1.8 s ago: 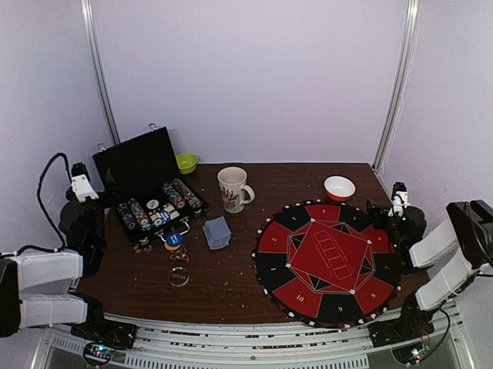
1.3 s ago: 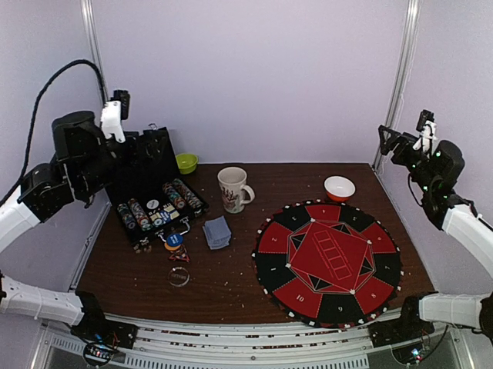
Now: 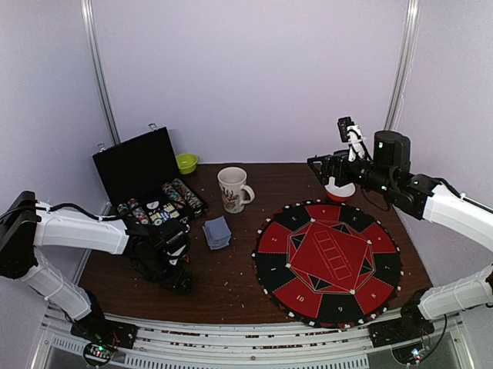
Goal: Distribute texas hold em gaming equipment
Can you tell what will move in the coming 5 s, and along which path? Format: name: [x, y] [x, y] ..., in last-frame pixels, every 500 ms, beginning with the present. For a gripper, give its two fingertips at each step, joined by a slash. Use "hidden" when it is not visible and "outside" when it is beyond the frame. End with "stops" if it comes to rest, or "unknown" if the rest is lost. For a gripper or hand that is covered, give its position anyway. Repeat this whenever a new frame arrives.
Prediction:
clear round dealer button: hidden hidden hidden [221, 246] [221, 243] [223, 240] [242, 231] [311, 209] [353, 213] [372, 221] [379, 231]
left gripper: [185, 292]/[190, 274] [185, 288]/[189, 273] [187, 290]/[193, 278] [207, 270]/[212, 263] [216, 254]/[221, 248] [217, 250]/[221, 243] [223, 246]/[225, 240] [208, 225]/[198, 221] [175, 203]/[163, 201] [171, 184]/[160, 184] [174, 171]/[164, 172]
right gripper: [322, 184]/[307, 160] [320, 188]/[305, 164] [316, 190]/[301, 168] [278, 211]/[266, 199] [243, 228]/[235, 219] [226, 234]/[222, 225] [245, 225]/[241, 219] [317, 206]/[314, 201] [358, 210]/[356, 206] [377, 219]/[375, 215] [384, 230]/[383, 226]

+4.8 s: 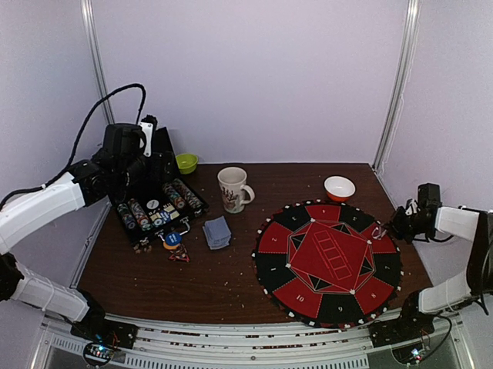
left gripper: [174, 173]/[164, 174] [174, 169]/[164, 171] [175, 168]/[165, 169] [172, 184]/[164, 182] [166, 207]/[161, 201] [160, 229]/[158, 219] [162, 238]/[160, 227] [164, 241]/[161, 231] [165, 242]/[162, 233] stops
right gripper: [384, 230]/[383, 226] [385, 230]/[383, 225] [391, 235]/[387, 227] [343, 233]/[337, 224] [270, 229]/[266, 220] [197, 226]/[194, 217] [178, 231]/[176, 225] [175, 234]/[173, 230] stops

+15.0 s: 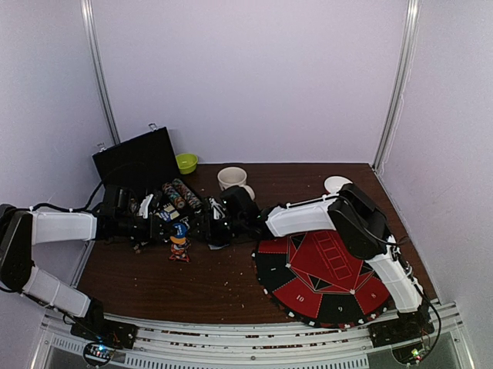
blue small blind button: [179, 231] [179, 230] [179, 228] [178, 228] [177, 227] [176, 227] [175, 227] [174, 227] [169, 232] [163, 236] [163, 241]
orange big blind button: [178, 238] [178, 237] [177, 236] [176, 234] [176, 234] [175, 234] [175, 233] [173, 234] [168, 238] [163, 243] [163, 247]
left gripper: [174, 236]/[173, 226] [174, 235]/[173, 226] [174, 233]/[174, 226] [173, 231]/[175, 228] [173, 231]/[174, 227] [172, 230]/[173, 227] [171, 229]/[173, 226] [170, 230]/[171, 227] [166, 235]/[167, 231] [161, 240]/[163, 236] [162, 244]/[163, 241]
right gripper: [188, 237]/[187, 227] [183, 242]/[187, 230] [180, 241]/[186, 229] stops

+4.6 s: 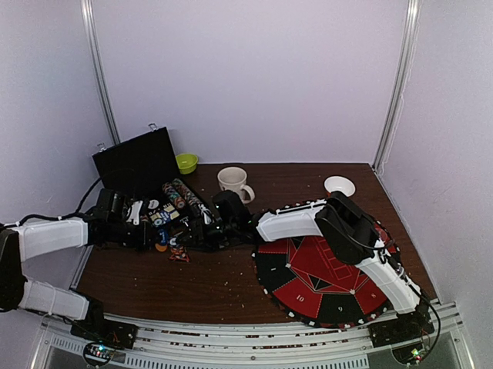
blue small blind button: [162, 238] [164, 243] [166, 246] [167, 244] [168, 243] [168, 243] [168, 243] [168, 242] [166, 241] [164, 239] [153, 190]
orange big blind button: [161, 244] [163, 249] [165, 251] [167, 250] [168, 249] [168, 249] [168, 249] [168, 248] [166, 247] [163, 245] [154, 199]
left gripper: [160, 241]/[162, 238] [162, 245]/[164, 242] [164, 247]/[165, 244] [165, 247]/[166, 244] [166, 246]/[167, 243] [166, 246]/[167, 243] [166, 246]/[167, 243] [165, 245]/[167, 242] [163, 244]/[165, 240] [161, 242]/[163, 238] [151, 195]/[152, 192]
right gripper: [176, 242]/[183, 230] [176, 242]/[182, 230] [176, 242]/[181, 230] [176, 242]/[181, 230] [176, 242]/[181, 230] [176, 242]/[181, 230] [176, 242]/[181, 230] [176, 242]/[181, 230] [177, 241]/[182, 229] [179, 239]/[183, 227] [189, 223]/[187, 214]

